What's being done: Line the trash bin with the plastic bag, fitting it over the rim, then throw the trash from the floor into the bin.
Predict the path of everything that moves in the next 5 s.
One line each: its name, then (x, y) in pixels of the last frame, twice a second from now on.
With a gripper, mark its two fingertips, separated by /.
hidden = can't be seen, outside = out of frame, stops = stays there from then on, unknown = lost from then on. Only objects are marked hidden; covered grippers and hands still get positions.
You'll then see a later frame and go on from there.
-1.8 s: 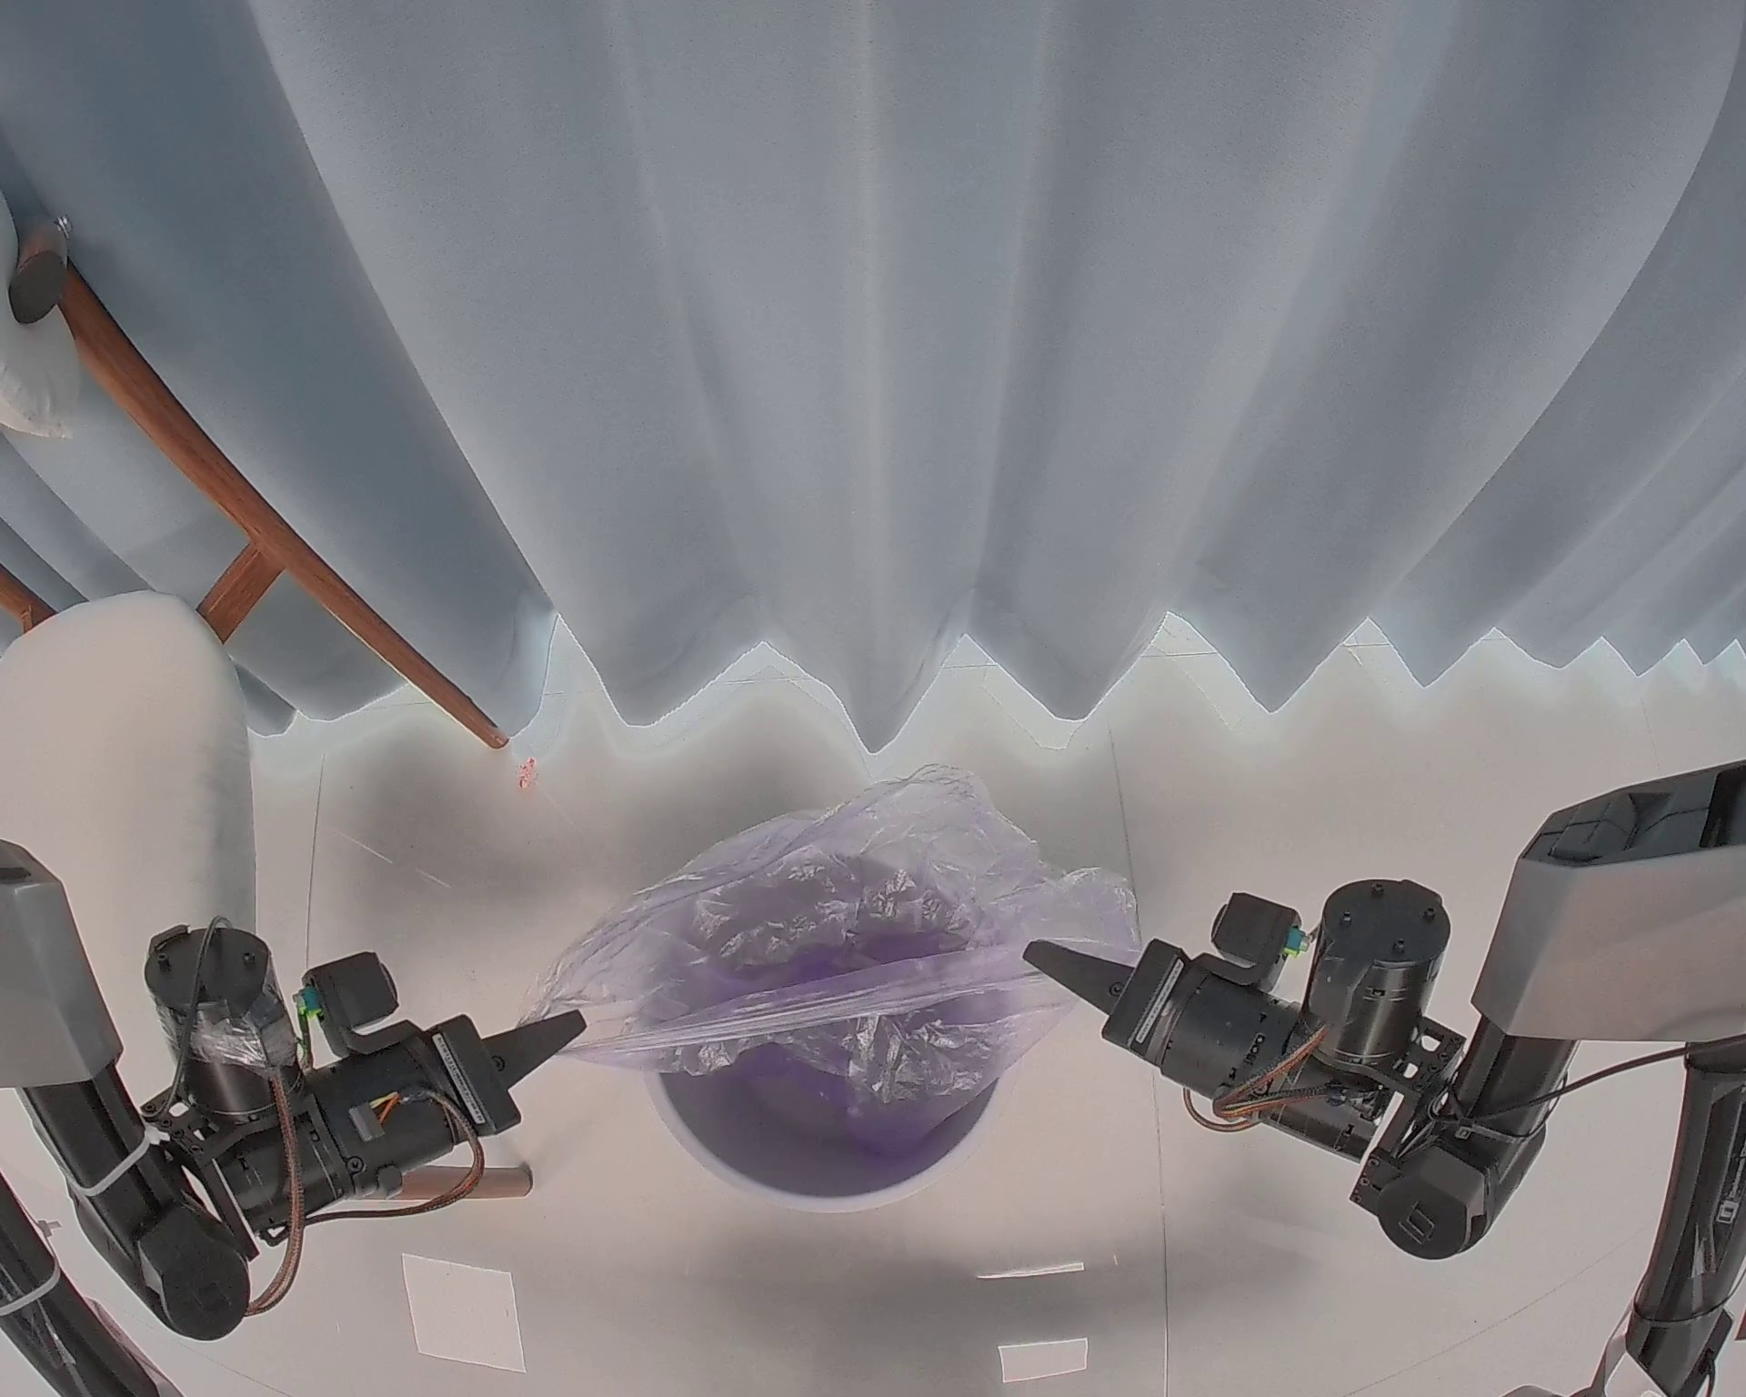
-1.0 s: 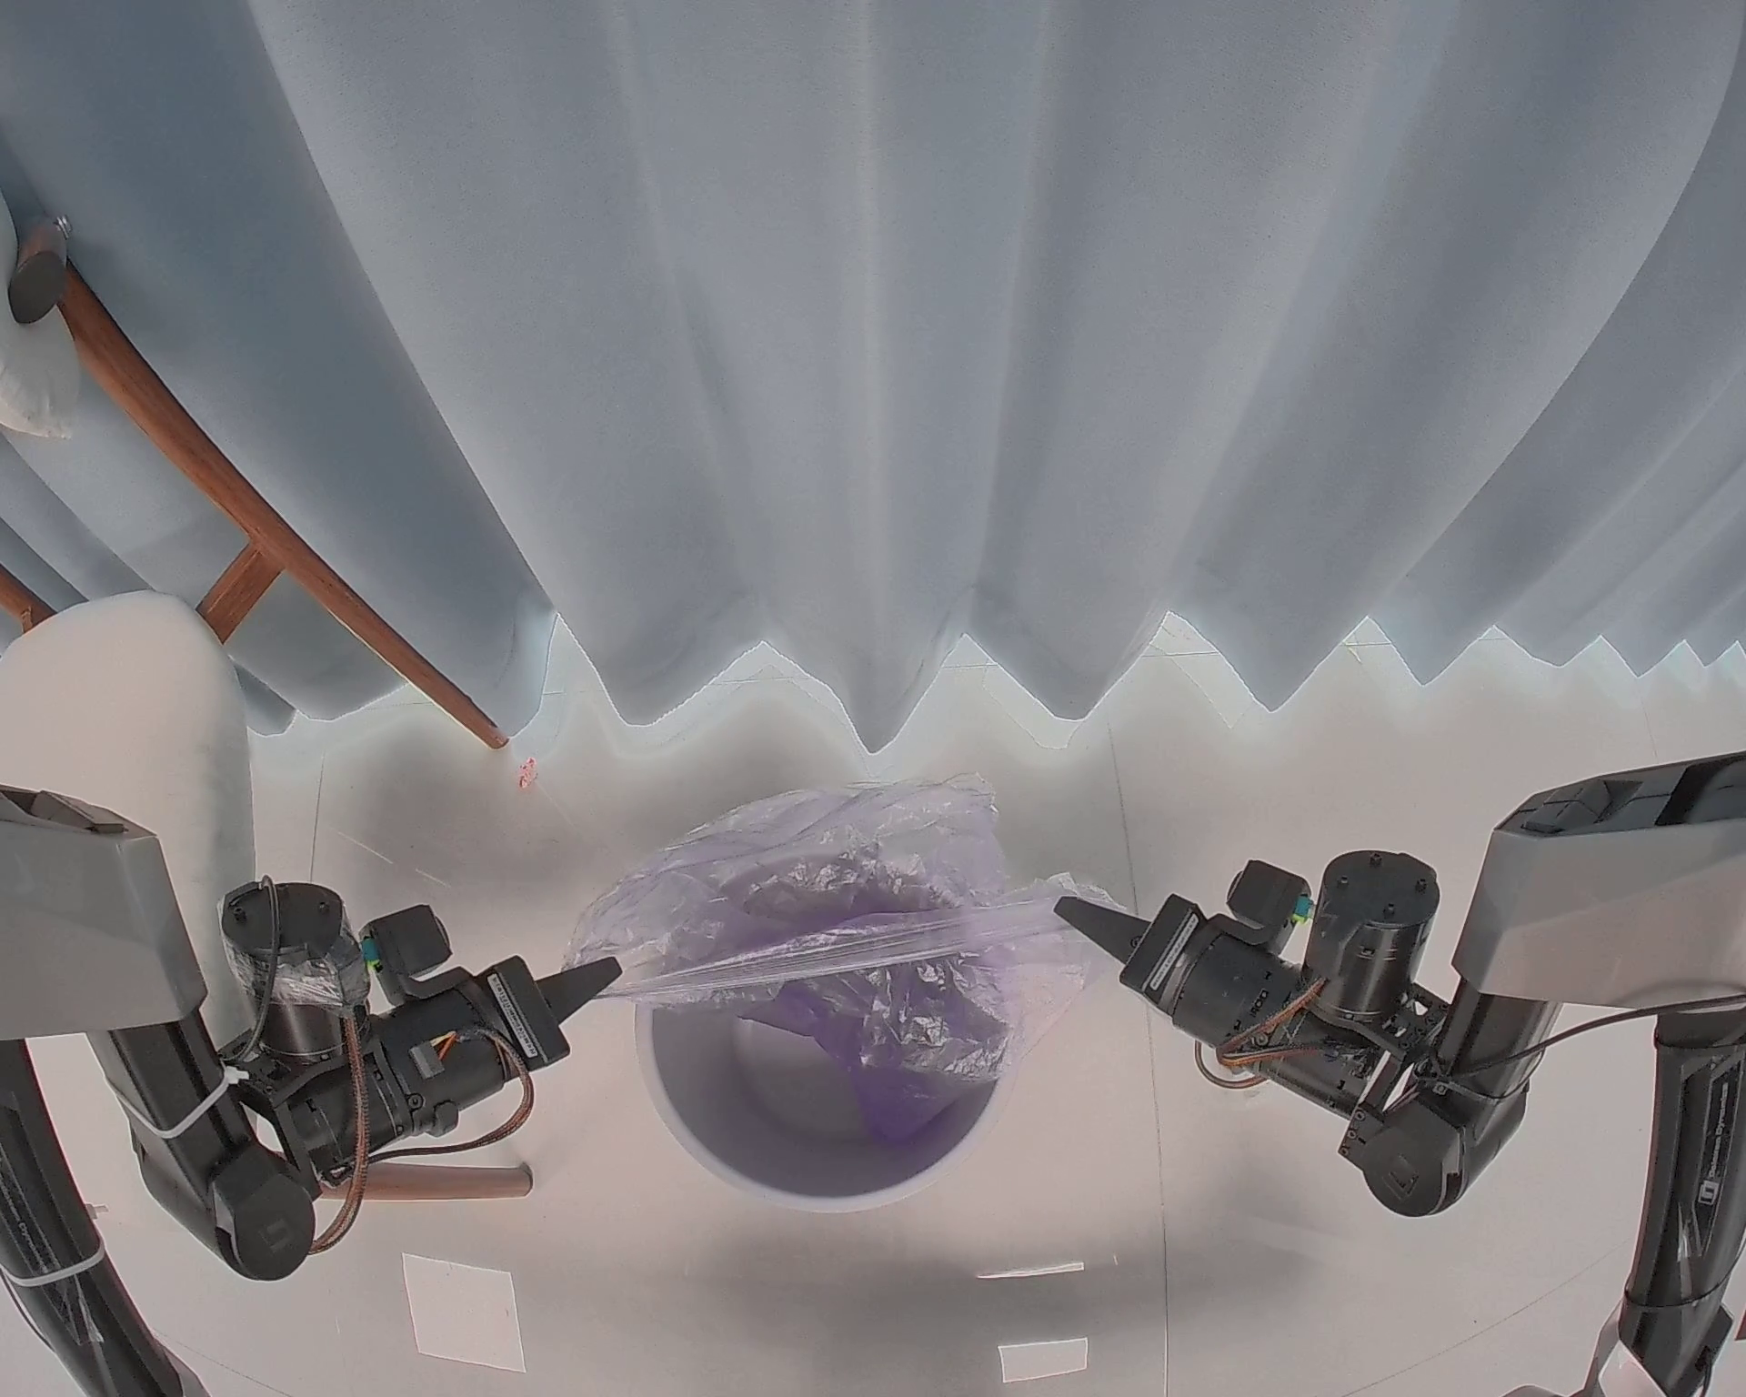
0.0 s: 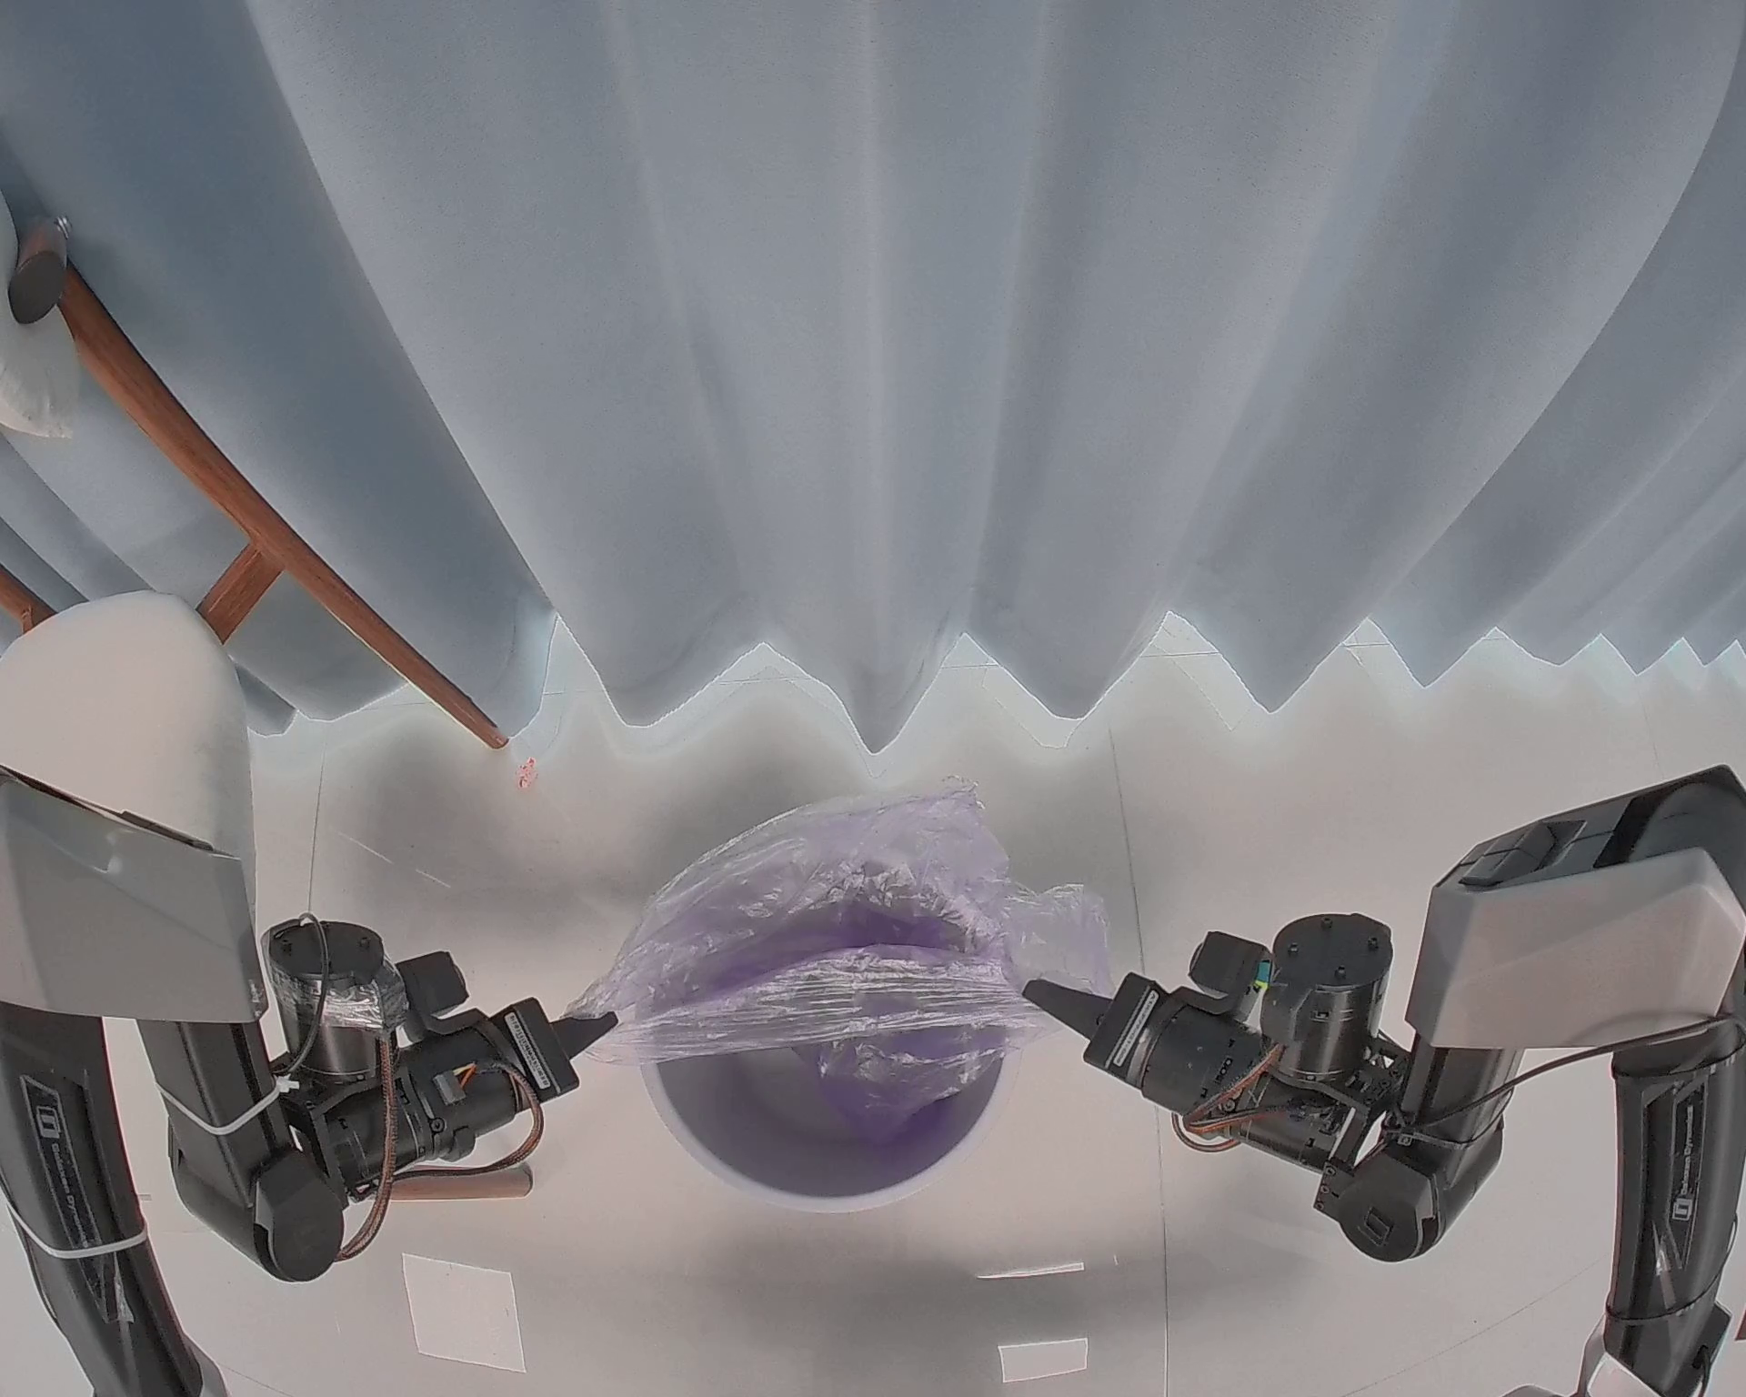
purple plastic bag: (854, 950) (851, 950) (851, 947) (851, 947) (851, 945) (850, 938) (848, 930) (846, 911) (838, 895) (838, 928) (833, 929)
robot's left gripper: (606, 1023)/(610, 1021) (577, 1073)/(668, 1049) (570, 973)/(680, 1008) (609, 860)/(715, 898) (633, 853)/(738, 900) (667, 863)/(768, 913) (693, 832)/(699, 833) (683, 817)/(687, 815) (647, 819)/(650, 815) (651, 887)/(655, 884) (593, 956)/(668, 886)
robot's right gripper: (1037, 997)/(1041, 999) (1034, 998)/(1038, 1001) (1025, 1000)/(1029, 1003) (1014, 1004)/(1018, 1006) stops

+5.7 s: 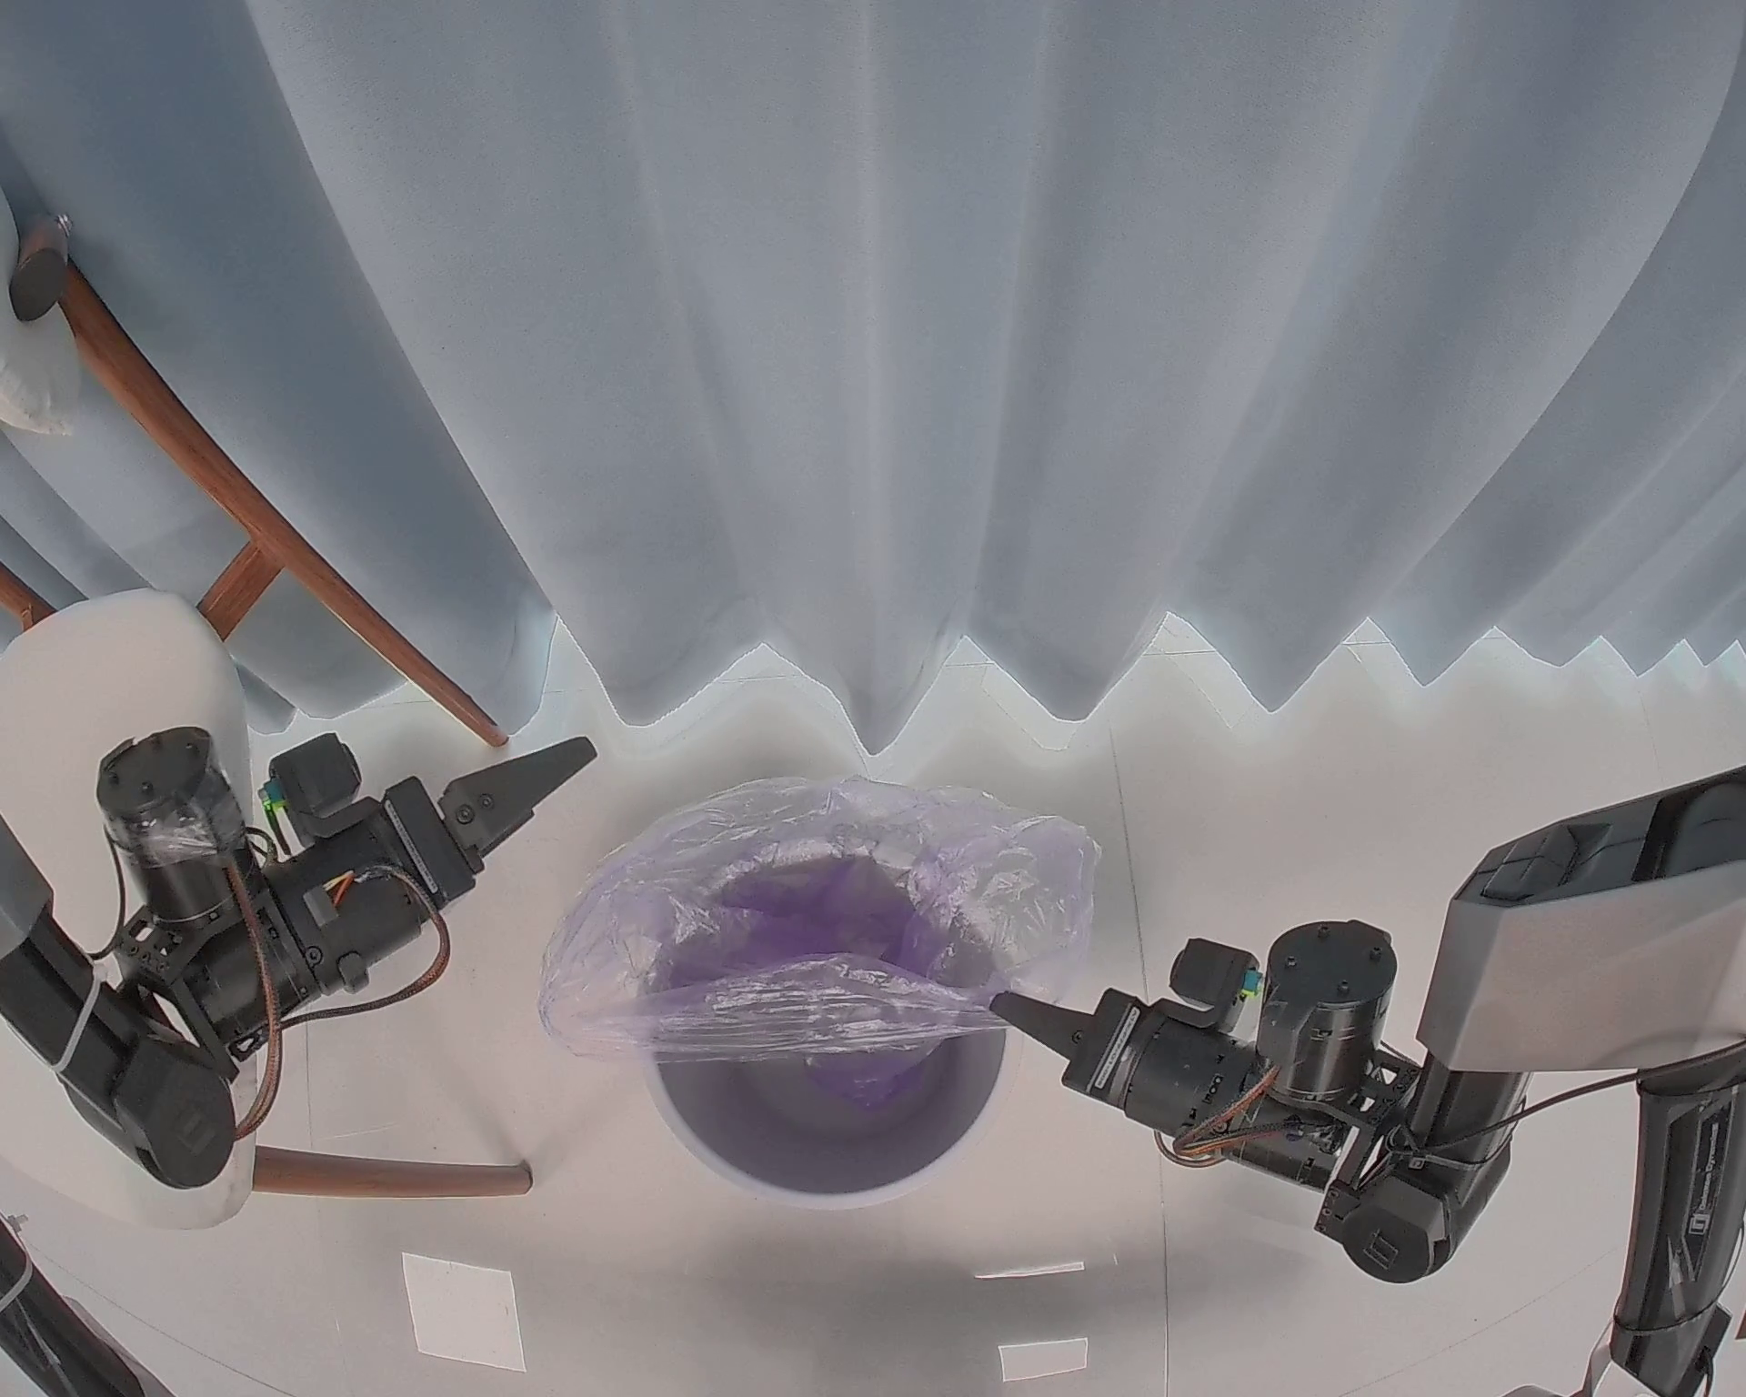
purple plastic bag: (827, 930) (826, 884) (825, 838) (824, 810) (823, 810) (821, 810) (820, 810) (822, 821) (830, 844) stops
robot's left gripper: (527, 810)/(583, 753) (606, 895)/(664, 870) (619, 1008)/(683, 988) (690, 1070)/(755, 1019) (732, 989)/(781, 914) (750, 934)/(790, 851) (772, 891)/(785, 861) (731, 945)/(734, 942) (755, 1035)/(758, 1033) (750, 1025)/(753, 1023) (728, 1009)/(731, 1007)
robot's right gripper: (1005, 1011)/(1009, 1013) (1004, 1011)/(1008, 1013) (993, 1002)/(997, 1004) (955, 986)/(959, 987) (938, 983)/(942, 985) (934, 989)/(939, 991) (934, 995)/(939, 997) (987, 991)/(992, 992) (1002, 1038)/(1007, 1039) (1023, 1038)/(1028, 1039) (1038, 1019)/(1043, 1021)

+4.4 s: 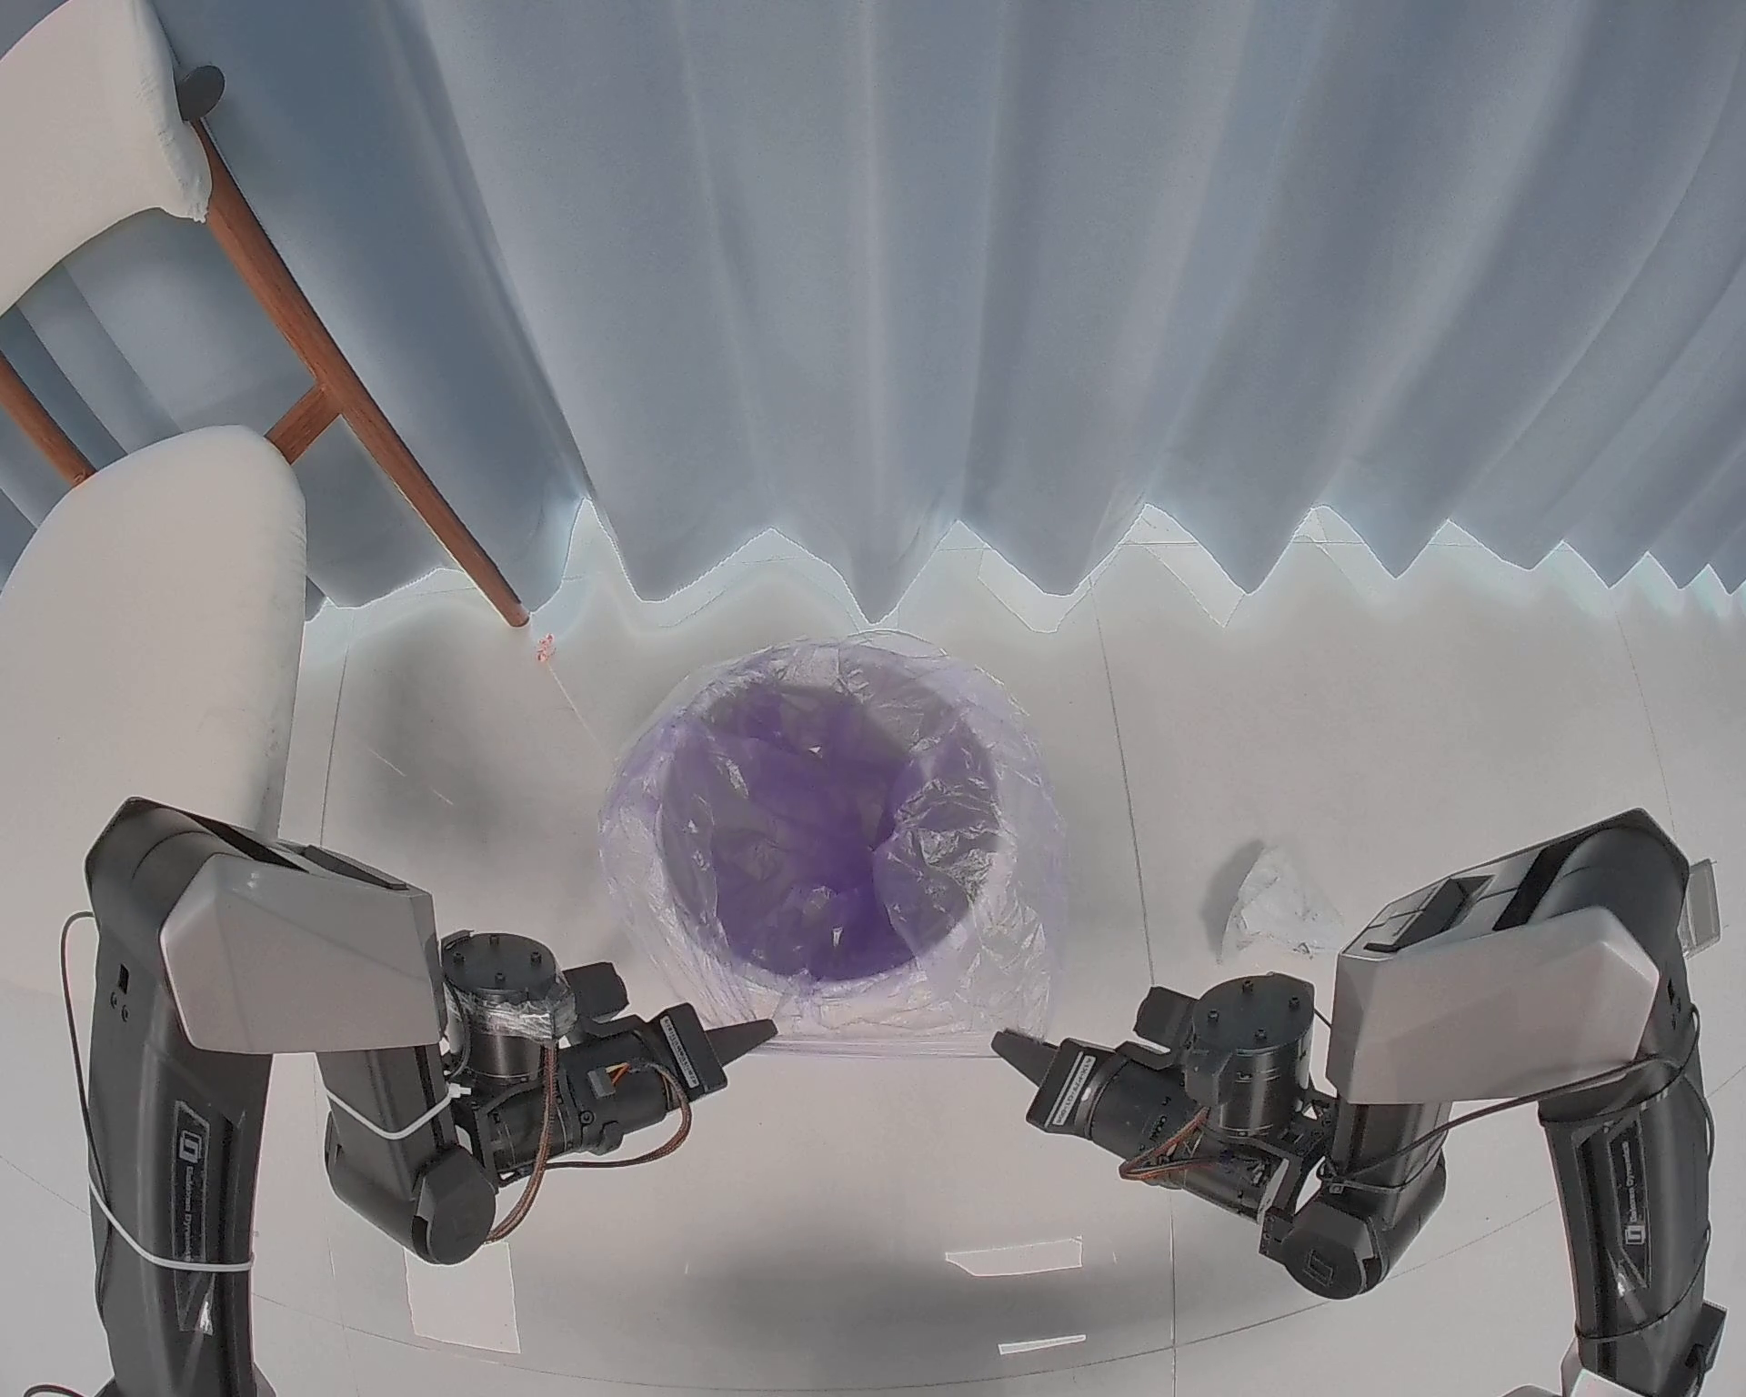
purple plastic bag: (835, 849) (840, 840) (847, 832) (843, 830) (843, 830) (843, 830) (853, 840) (869, 857) (889, 894) (917, 958) (926, 974)
crumpled white paper: (1279, 906) (1279, 906) (1279, 906) (1279, 906) (1279, 906) (1279, 906) hidden hidden hidden (1323, 1010) (1325, 1012)
robot's left gripper: (753, 1028)/(756, 1026) (733, 1014)/(736, 1012) (709, 1025)/(729, 1011) (658, 1064)/(739, 1031) (616, 972)/(702, 957) (565, 772)/(639, 793) (508, 378)/(519, 374) (444, 442)/(454, 442) (448, 453)/(441, 469) (435, 519)/(412, 564) (486, 451)/(514, 507)
robot's right gripper: (1017, 1042)/(1022, 1043) (1035, 1024)/(1040, 1025) (1046, 1009)/(1054, 1011) (1011, 1022)/(1100, 1050) (966, 1078)/(1059, 1087) (978, 1133)/(1062, 1120) (1024, 1009)/(1093, 1014) (1071, 883)/(1150, 896) (1075, 904)/(1158, 917) (1069, 897)/(1150, 912) (1129, 878)/(1210, 908)

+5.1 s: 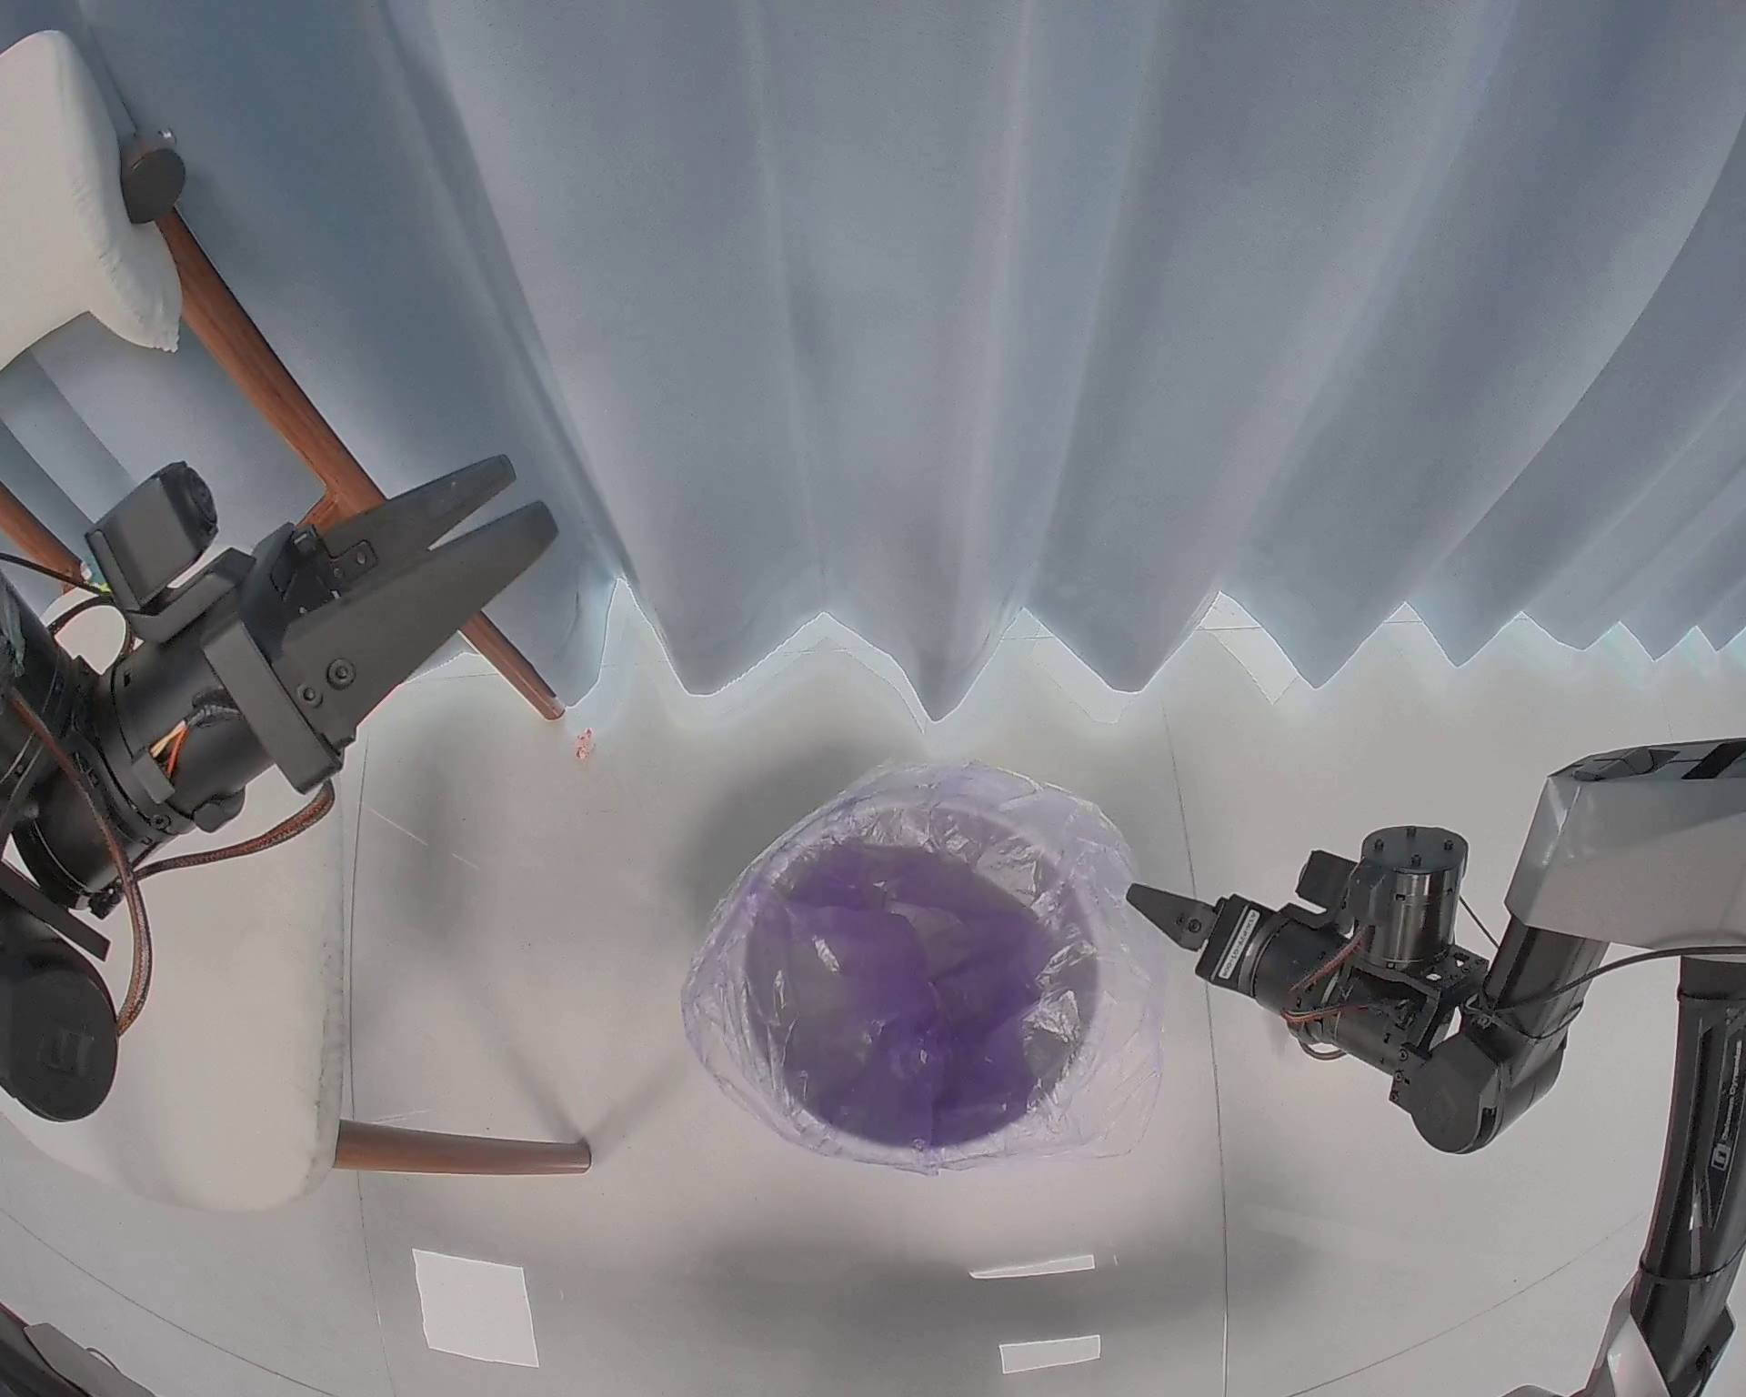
purple plastic bag: (927, 974) (947, 884) (859, 884) (723, 889) (652, 876) (594, 821) (559, 789) (559, 789) (563, 801) (573, 832) (667, 917)
crumpled white paper: (1326, 1012) hidden (1296, 947) (1195, 955) (1127, 944) (1077, 901) (1048, 876) (1050, 879) (1053, 882) (1053, 879) (907, 859)
robot's left gripper: (499, 467)/(532, 521) (518, 510)/(532, 534) (503, 518)/(515, 544) (476, 504)/(489, 525) (397, 413)/(376, 364) (350, 413)/(307, 389) (351, 441)/(308, 418) (348, 448)/(305, 426) (352, 447)/(308, 425) (346, 474)/(311, 467) (353, 479)/(305, 485)
robot's right gripper: (1136, 899)/(1219, 930) (1124, 881)/(1214, 912) (1142, 871)/(1233, 899) (1076, 943)/(1176, 949) (1062, 962)/(1164, 965) (1065, 909)/(1166, 916) (1013, 903)/(1114, 904) (987, 889)/(1077, 886) (1044, 897)/(1063, 897) (1018, 905)/(1040, 903) (848, 890)/(876, 885)

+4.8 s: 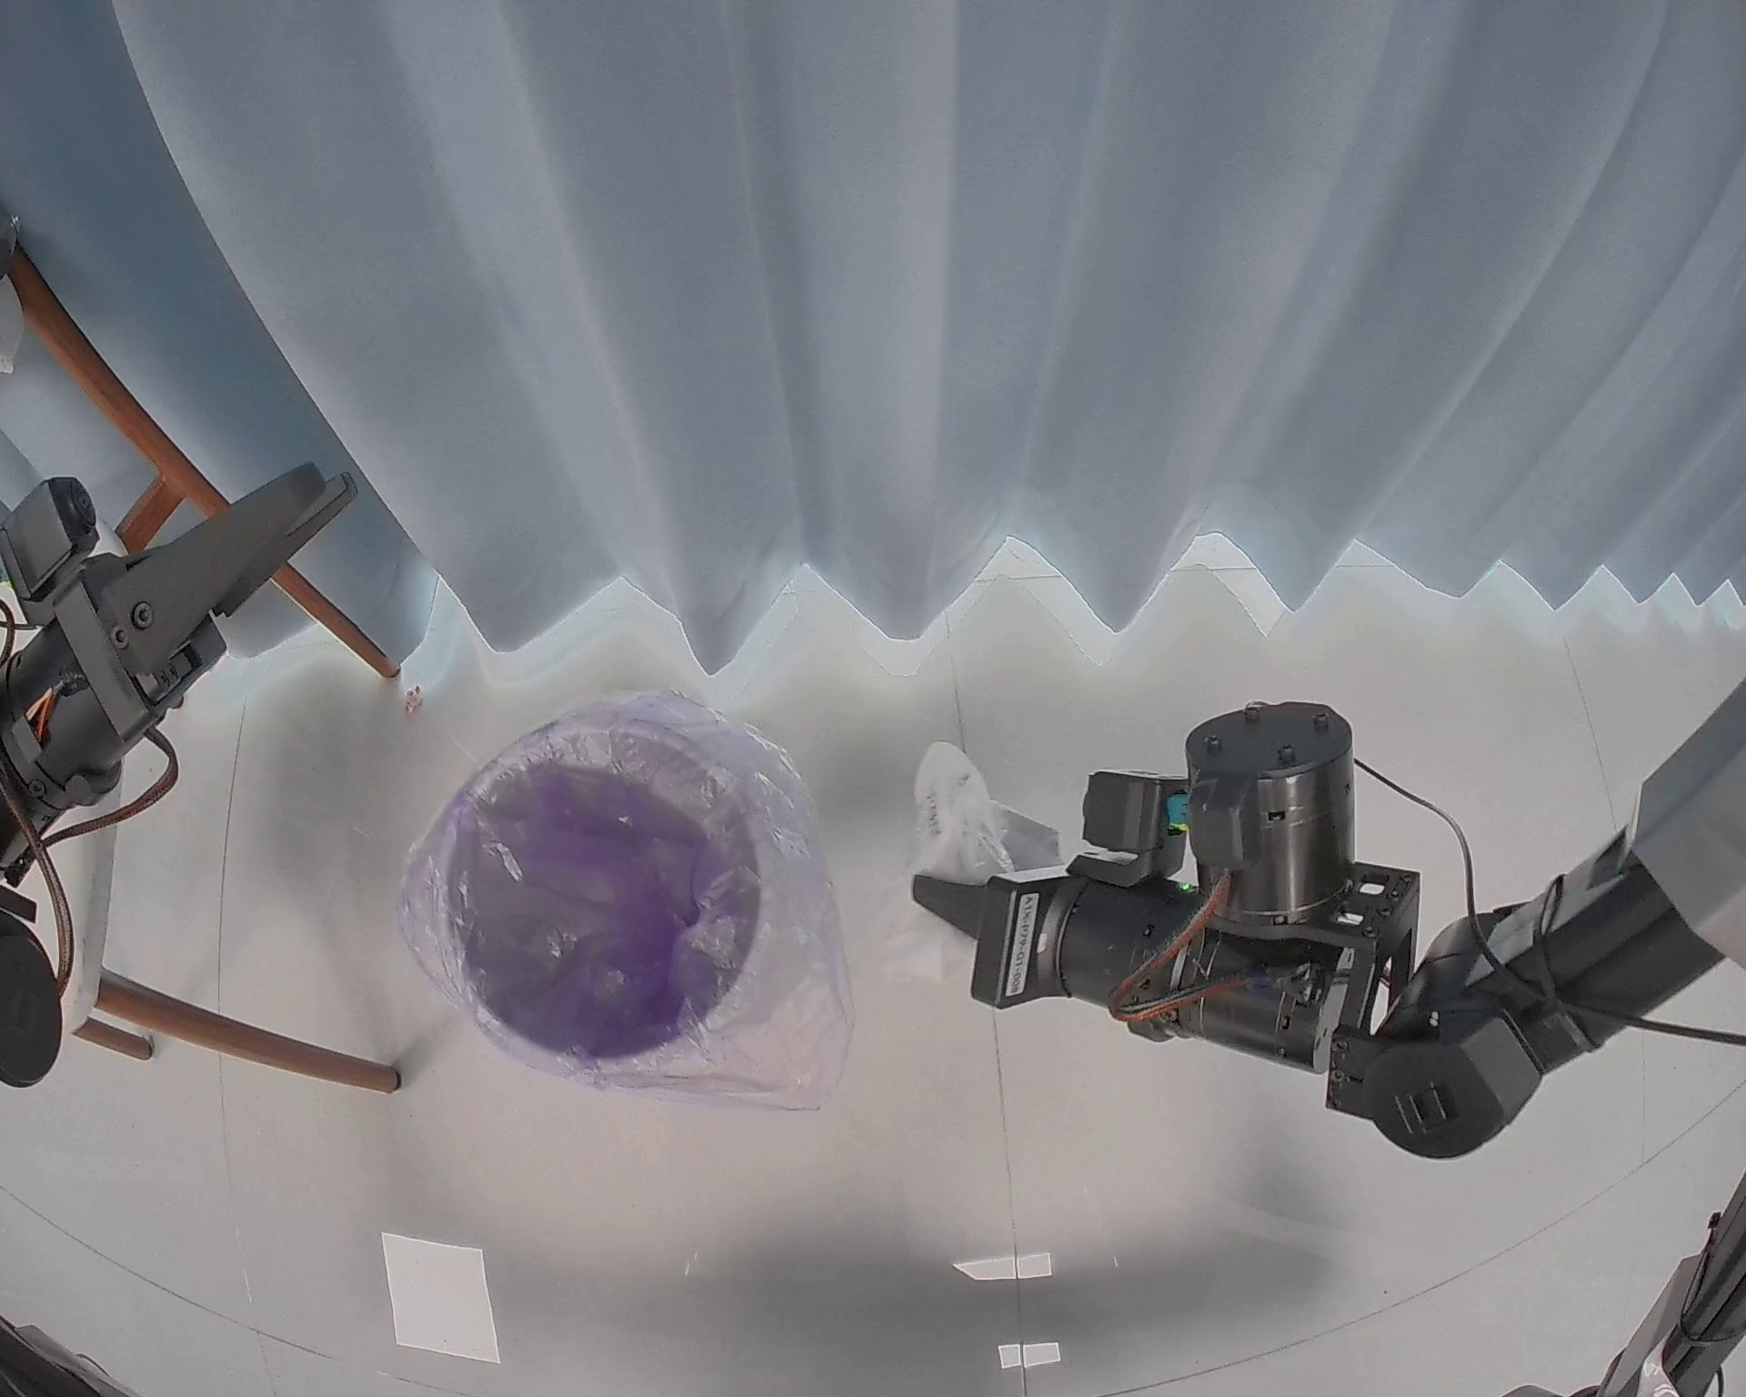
purple plastic bag: (633, 906) (719, 933) (753, 950) stops
crumpled white paper: (960, 859) (826, 858) (750, 884) (750, 914) (761, 927) stops
robot's left gripper: (342, 482)/(305, 484) (385, 478)/(308, 503) (392, 478)/(281, 523) (391, 478)/(278, 525) (347, 473)/(190, 555) (133, 733)/outside (81, 1091)/(69, 1379) (42, 1126)/(138, 1161) (40, 1162)/(151, 1195) (89, 1177)/(216, 1249) (89, 1179)/(215, 1247)
robot's right gripper: (926, 893)/(952, 889) (772, 882)/(799, 877) (716, 906)/(740, 901) (659, 940)/(787, 909) (816, 861)/(962, 831) (1325, 813)/(1435, 793) (1628, 999)/(1701, 947) (1652, 1133)/(1740, 1071) (1655, 1156)/(1744, 1104) stops

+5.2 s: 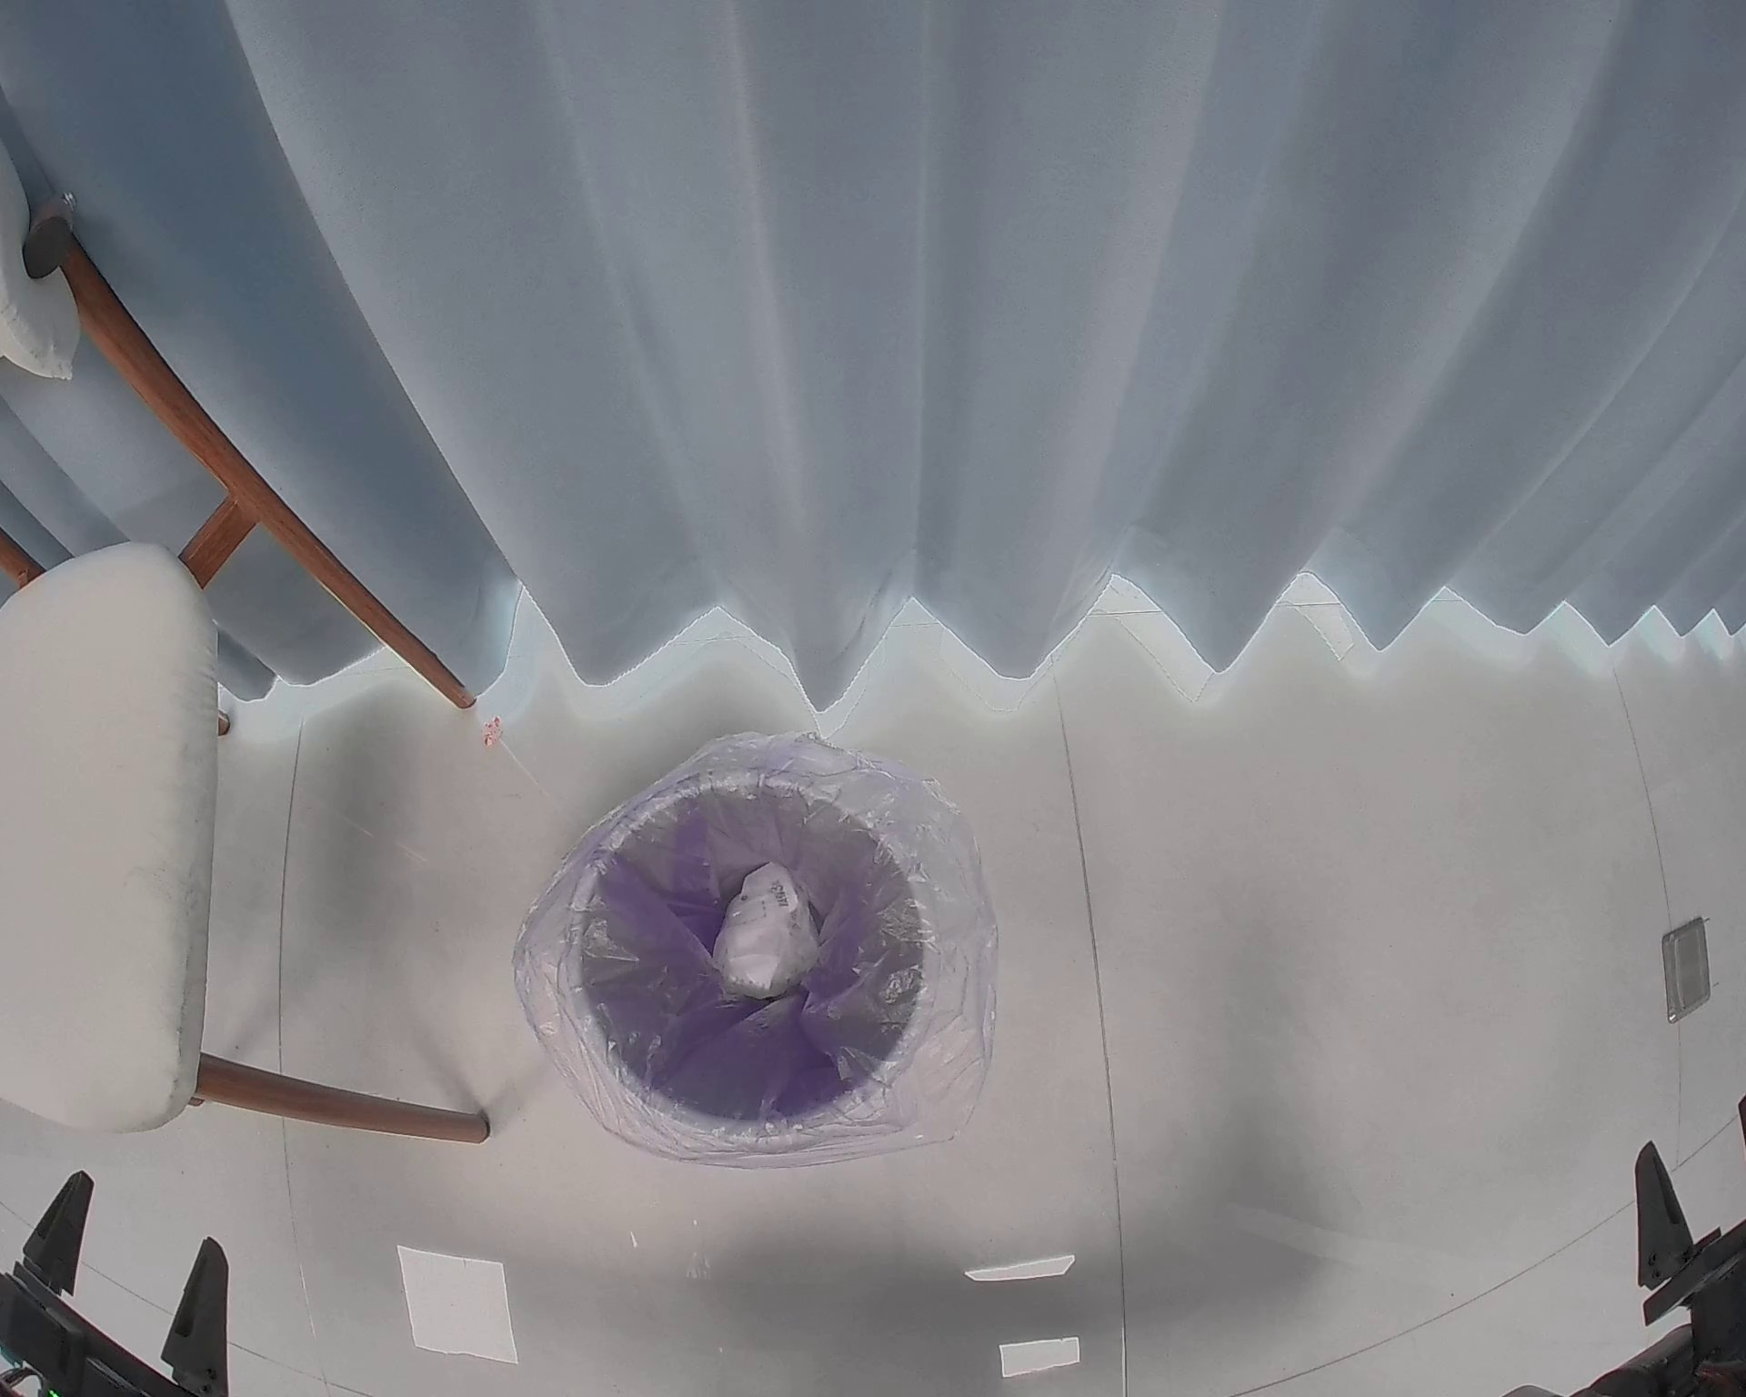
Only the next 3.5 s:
purple plastic bag: (761, 952) (761, 952) (815, 954) (926, 955) (990, 917) (1001, 872) stops
crumpled white paper: (764, 930) (764, 930) (813, 932) (912, 932) (971, 896) (982, 858) stops

